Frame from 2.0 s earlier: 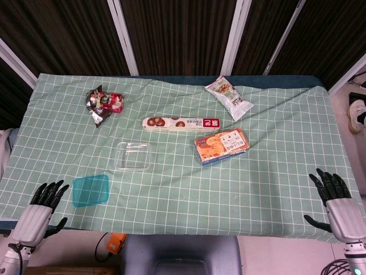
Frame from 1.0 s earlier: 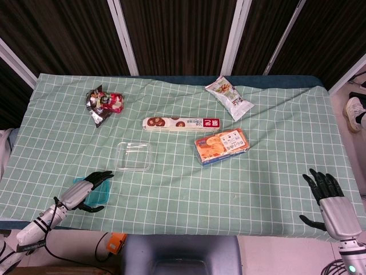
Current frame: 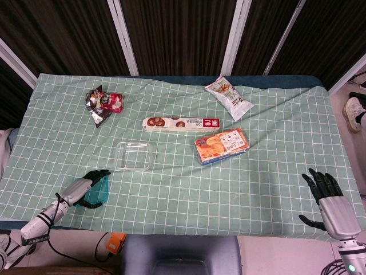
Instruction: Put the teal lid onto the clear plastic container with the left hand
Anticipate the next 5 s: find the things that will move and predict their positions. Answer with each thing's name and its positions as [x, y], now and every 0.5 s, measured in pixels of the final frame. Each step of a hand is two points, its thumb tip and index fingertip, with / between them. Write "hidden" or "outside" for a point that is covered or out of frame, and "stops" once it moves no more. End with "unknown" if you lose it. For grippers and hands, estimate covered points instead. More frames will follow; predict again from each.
teal plastic lid: [90, 191] [89, 190] [86, 189] [82, 178] [108, 160] [127, 155] [133, 155] stops
left robot hand: [102, 203]/[110, 173] [101, 202]/[109, 172] [98, 203]/[104, 170] [95, 193]/[100, 158] [119, 179]/[133, 146] [137, 173]/[154, 142] [143, 172]/[158, 142] stops

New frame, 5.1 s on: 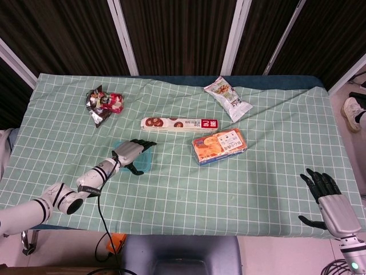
left robot hand: [143, 172]/[156, 143] [143, 172]/[157, 144] [142, 172]/[154, 144] [141, 173]/[153, 146] [140, 174]/[152, 147] [139, 175]/[151, 148] [139, 175]/[151, 148] [138, 175]/[151, 147] [135, 179]/[149, 150] [127, 186]/[141, 157] [126, 186]/[140, 158]

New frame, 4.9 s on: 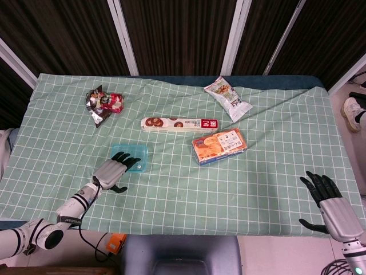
left robot hand: [126, 188]/[140, 159] [125, 178]/[137, 152] [116, 179]/[128, 154] [115, 180]/[126, 156] [115, 180]/[127, 157] [117, 175]/[128, 151] [119, 165]/[129, 143] [117, 163]/[127, 143] [116, 164]/[125, 144] [108, 172]/[118, 150] [90, 190]/[98, 164]

